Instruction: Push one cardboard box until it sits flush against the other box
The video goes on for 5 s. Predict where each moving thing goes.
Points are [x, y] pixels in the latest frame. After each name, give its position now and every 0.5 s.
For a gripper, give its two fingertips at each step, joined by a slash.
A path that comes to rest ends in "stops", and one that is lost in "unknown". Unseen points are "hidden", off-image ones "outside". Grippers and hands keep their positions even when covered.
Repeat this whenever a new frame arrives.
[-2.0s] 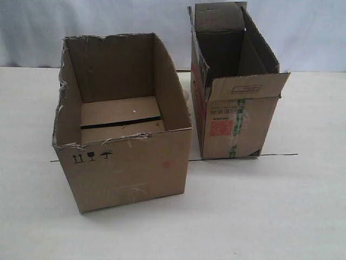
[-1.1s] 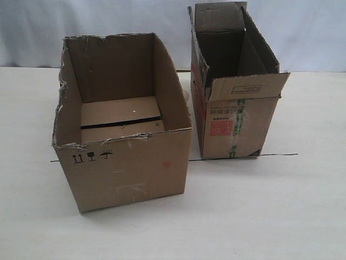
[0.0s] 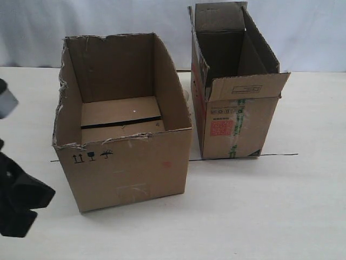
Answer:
wide torn cardboard box: [123, 120] [123, 120] [123, 112] [123, 103] [123, 94] [123, 94] [123, 94] [135, 94] [144, 92] [147, 91] [149, 91]
robot's left gripper: [49, 200]/[49, 200] [110, 174]/[110, 174] [128, 151]/[128, 151] [132, 123]/[132, 123] outside [19, 91]/[19, 91] [60, 94]/[60, 94] [86, 83]/[86, 83] [85, 80]/[85, 80] [96, 71]/[96, 71] [100, 72]/[100, 72]

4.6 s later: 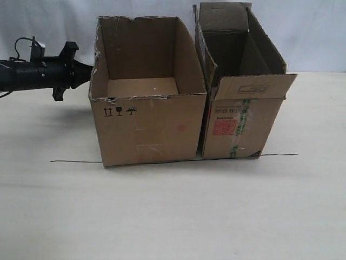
robot's left gripper: [99, 71]/[99, 71] [101, 72]/[101, 72] [103, 71]/[103, 71] [108, 72]/[108, 72] [43, 41]/[43, 41] outside outside outside outside outside outside

